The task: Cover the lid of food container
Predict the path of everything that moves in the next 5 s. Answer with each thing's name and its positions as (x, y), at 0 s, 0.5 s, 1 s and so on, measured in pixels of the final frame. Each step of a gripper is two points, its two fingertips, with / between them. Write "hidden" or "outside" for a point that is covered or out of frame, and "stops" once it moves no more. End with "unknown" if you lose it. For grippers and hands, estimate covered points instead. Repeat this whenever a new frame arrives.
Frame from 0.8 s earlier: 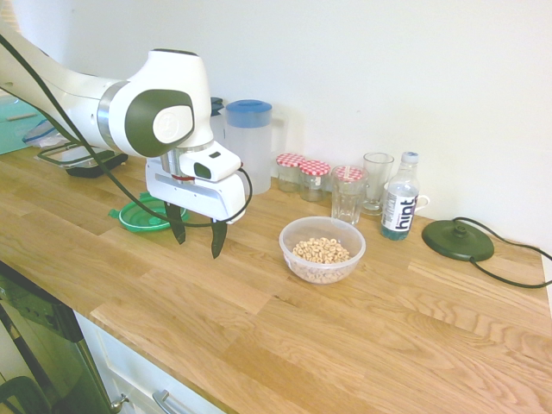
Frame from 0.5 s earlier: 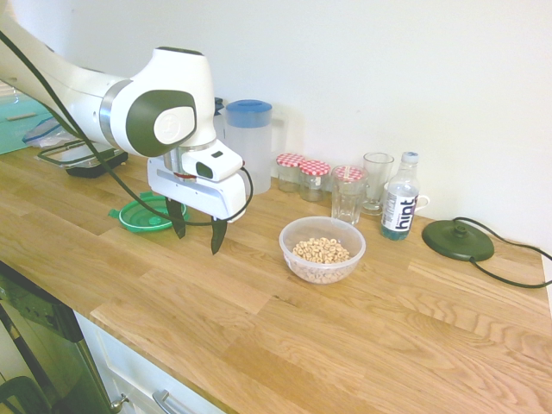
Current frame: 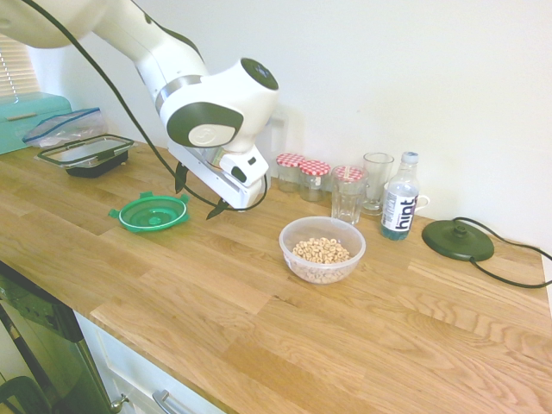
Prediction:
green plastic lid: (153, 213) (153, 213) (152, 213) (152, 212) (149, 211) (146, 209) (156, 197) (192, 180) (261, 158) (322, 162) (347, 186)
gripper: (210, 217)/(183, 193) (196, 224)/(174, 199) (178, 223)/(158, 197) (173, 227)/(157, 203) (170, 227)/(160, 213) (167, 222)/(165, 219) (177, 219)/(176, 218) (204, 153)/(202, 152) (281, 137)/(280, 137) (339, 131)/(337, 132) (346, 145)/(345, 146)

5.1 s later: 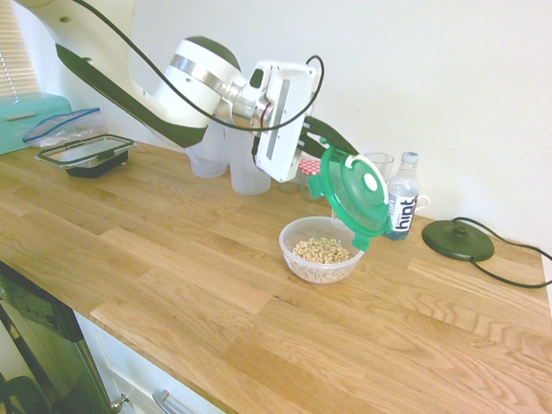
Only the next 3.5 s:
green plastic lid: (354, 193) (348, 213) (340, 213) (335, 215) (329, 216) (320, 218) (313, 224) (305, 229)
clear plastic bowl of cereal: (322, 249) (322, 249) (322, 249) (320, 249) (317, 249) (311, 248) (307, 247) (304, 246)
gripper: (350, 153)/(349, 155) (342, 175)/(342, 177) (333, 175)/(332, 177) (326, 177)/(326, 178) (322, 183)/(321, 185) (311, 187)/(311, 189) (291, 198)/(286, 209) (273, 205)/(260, 220)

